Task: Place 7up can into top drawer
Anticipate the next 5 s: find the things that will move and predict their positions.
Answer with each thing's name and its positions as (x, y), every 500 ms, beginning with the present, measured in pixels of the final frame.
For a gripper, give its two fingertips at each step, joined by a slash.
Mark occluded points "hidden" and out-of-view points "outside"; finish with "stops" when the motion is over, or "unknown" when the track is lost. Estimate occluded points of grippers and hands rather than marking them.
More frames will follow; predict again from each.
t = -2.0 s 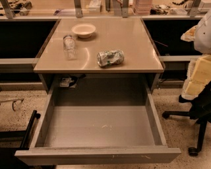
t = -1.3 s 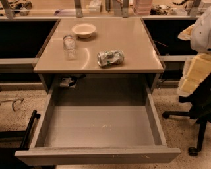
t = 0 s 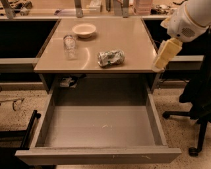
white gripper with yellow fingers: (156, 69)/(162, 24) (147, 66)/(154, 24) (140, 63)/(148, 24) (130, 64)/(137, 27) (119, 66)/(124, 34) (118, 68)/(122, 36) (115, 69)/(118, 38) (113, 68)/(117, 41) (112, 68)/(115, 44) (110, 64)/(112, 50) (113, 65)/(114, 51)

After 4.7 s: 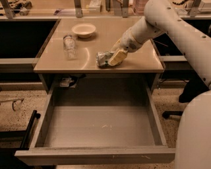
crumpled silver and green 7up can: (109, 59) (112, 60) (115, 60) (116, 62) (115, 70) (113, 79) (111, 87) (106, 97) (101, 106) (100, 111) (98, 116)
white gripper with yellow fingers: (110, 63)/(112, 50) (114, 65)/(115, 52) (118, 66)/(118, 51) (120, 69)/(119, 53) (118, 77)/(117, 61) (115, 86)/(115, 70) (113, 94)/(112, 78) (109, 103)/(108, 88) (104, 112)/(103, 98) (102, 117)/(102, 104) (101, 122)/(100, 109)

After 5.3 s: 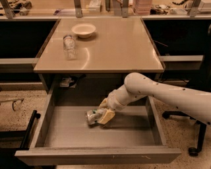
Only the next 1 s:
crumpled silver and green 7up can: (98, 116) (98, 115) (98, 112)
white gripper with yellow fingers: (100, 122)/(100, 109) (100, 121)/(100, 108) (100, 118)/(100, 104)

